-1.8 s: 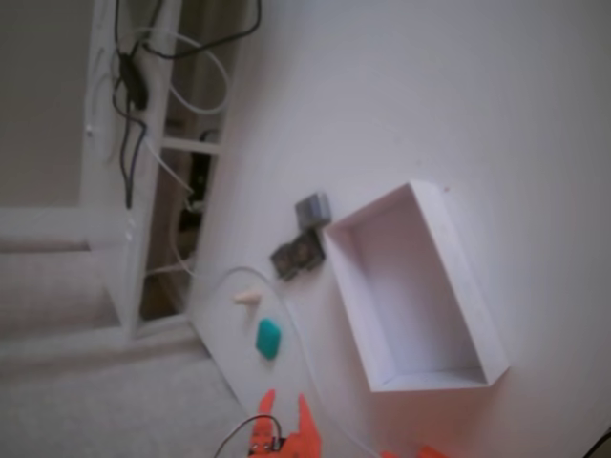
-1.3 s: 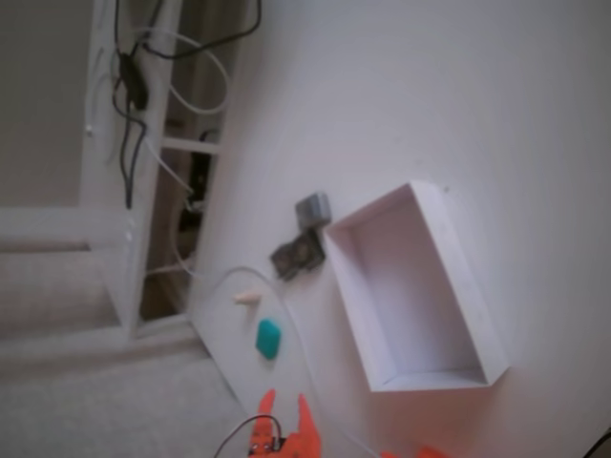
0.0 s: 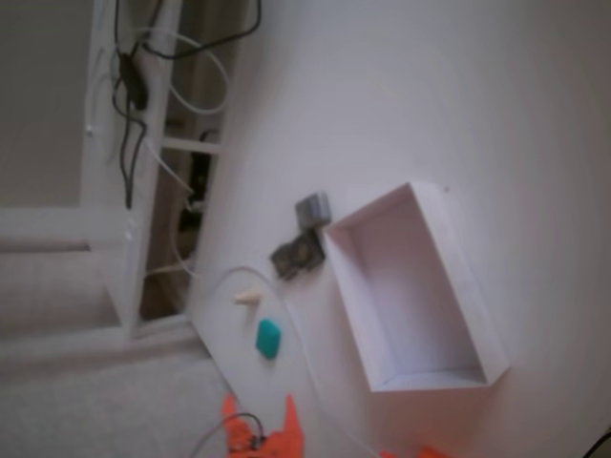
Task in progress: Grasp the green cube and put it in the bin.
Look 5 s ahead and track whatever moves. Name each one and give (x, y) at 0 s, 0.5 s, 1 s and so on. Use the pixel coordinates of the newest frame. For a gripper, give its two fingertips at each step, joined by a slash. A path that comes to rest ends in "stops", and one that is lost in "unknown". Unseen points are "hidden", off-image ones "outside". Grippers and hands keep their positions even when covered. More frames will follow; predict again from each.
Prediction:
teal-green block: (268, 339) (268, 339) (268, 339) (268, 339) (268, 339) (268, 339) (273, 342) (276, 344) (277, 345) (276, 342) (248, 343)
orange robot gripper: (230, 396)/(289, 397) (216, 351)/(276, 363) (238, 331)/(286, 348) (245, 334)/(288, 349) (250, 340)/(290, 353) (246, 331)/(286, 344) (258, 334)/(289, 346) (266, 337)/(290, 347) (267, 338)/(290, 347) (266, 334)/(289, 344) (235, 336)/(253, 348)

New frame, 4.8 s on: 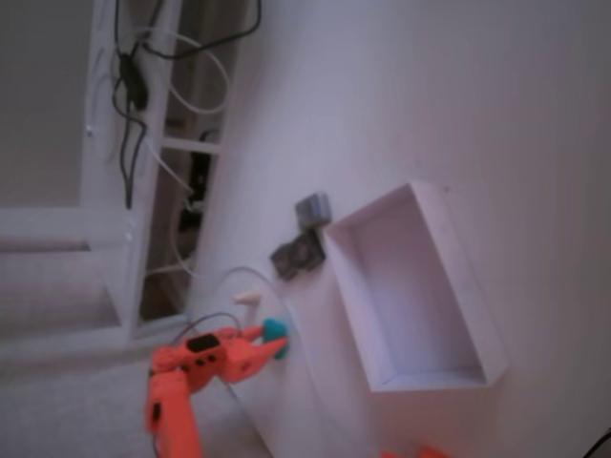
teal-green block: (275, 338) (224, 340) (247, 300) (301, 271) (355, 242) (353, 270) (374, 269) (379, 262) stops
orange robot gripper: (264, 329)/(286, 340) (208, 332)/(222, 349) (225, 281)/(244, 310) (241, 245)/(296, 278) (258, 209)/(348, 247) (268, 260)/(360, 287) (264, 257)/(368, 264) (192, 312)/(295, 287) (131, 424)/(223, 364) (165, 451)/(247, 406) (227, 422)/(305, 406)

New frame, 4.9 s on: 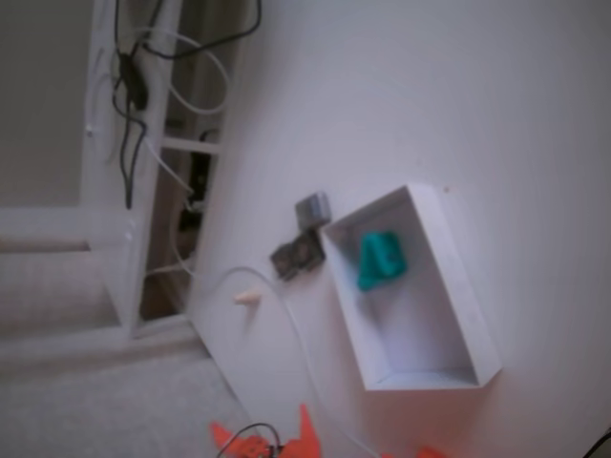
orange robot gripper: (213, 424)/(304, 406) (281, 413)/(310, 408) (308, 409)/(313, 408) stops

